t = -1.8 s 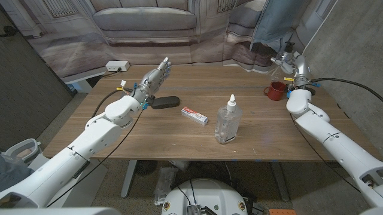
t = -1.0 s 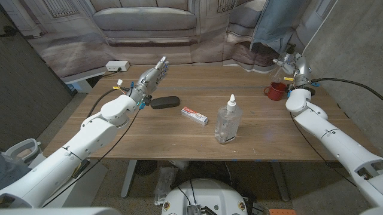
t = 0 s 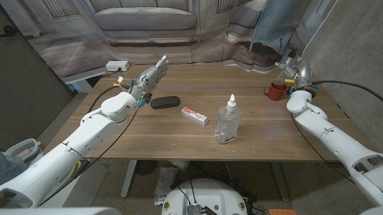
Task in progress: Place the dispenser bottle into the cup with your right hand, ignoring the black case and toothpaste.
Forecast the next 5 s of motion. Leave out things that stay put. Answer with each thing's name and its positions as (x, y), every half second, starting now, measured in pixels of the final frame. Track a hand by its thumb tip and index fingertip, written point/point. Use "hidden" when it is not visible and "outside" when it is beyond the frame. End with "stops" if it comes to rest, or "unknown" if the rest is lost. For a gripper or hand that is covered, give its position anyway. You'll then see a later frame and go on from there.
clear dispenser bottle with black pump: (284, 70) (286, 72) (288, 73) (287, 74) (285, 75) (284, 76) (284, 78) (283, 79) (281, 80) stops
left robot hand: (165, 56)/(168, 61) (167, 55)/(169, 60) (169, 51)/(171, 57) (169, 49)/(171, 55) (169, 48)/(171, 54) (170, 48)/(172, 54) (171, 48)/(173, 54) stops
right robot hand: (276, 63)/(285, 58) (278, 65)/(288, 60) (279, 66)/(290, 62) (279, 67)/(289, 63) (278, 69)/(288, 64) (276, 70)/(286, 66) (276, 72)/(285, 67) (275, 73)/(285, 69) (274, 75)/(283, 70) stops

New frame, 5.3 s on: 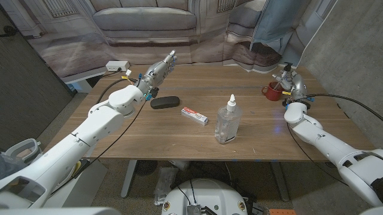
right robot hand: (273, 75)/(282, 71) (273, 73)/(281, 71) (273, 74)/(281, 71) (272, 74)/(281, 70) (271, 74)/(282, 70) (270, 74)/(282, 70) (270, 74)/(283, 69) (269, 72)/(283, 68) (269, 70)/(283, 65) (269, 66)/(283, 62) (269, 63)/(283, 58)

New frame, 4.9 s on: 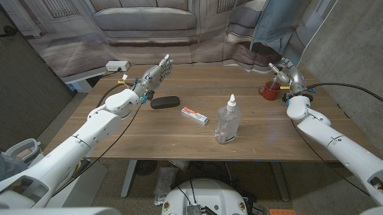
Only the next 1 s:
right robot hand: (269, 64)/(282, 59) (270, 59)/(283, 54) (271, 53)/(283, 48)

